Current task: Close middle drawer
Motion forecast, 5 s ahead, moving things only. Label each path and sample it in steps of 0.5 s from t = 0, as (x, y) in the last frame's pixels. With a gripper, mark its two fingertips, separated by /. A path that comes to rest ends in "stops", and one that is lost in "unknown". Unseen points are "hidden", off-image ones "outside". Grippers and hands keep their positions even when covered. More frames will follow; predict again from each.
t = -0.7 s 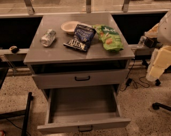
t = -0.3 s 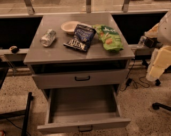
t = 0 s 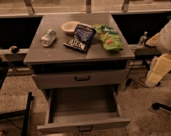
robot gripper: (146, 43)/(149, 84) (144, 70)/(145, 108) (140, 81)/(141, 117) (132, 88)/(135, 122) (121, 95)/(131, 129) (116, 98)/(129, 133) (111, 104)/(118, 131) (107, 113)/(108, 125) (106, 118)/(107, 122) (105, 122)/(105, 124) (105, 125)/(105, 127)

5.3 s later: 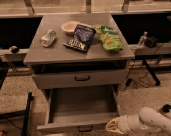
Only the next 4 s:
grey drawer with black handle: (84, 110) (84, 110) (83, 109) (83, 108) (84, 108) (83, 104) (82, 99) (82, 96) (83, 95)
robot gripper: (106, 127)/(106, 129) (106, 127)/(106, 129) (104, 127)/(104, 129) (102, 127)/(102, 128) (100, 125)/(100, 126) (94, 116)/(94, 118) (91, 105)/(90, 106) (91, 101)/(91, 102) (92, 99)/(92, 100)

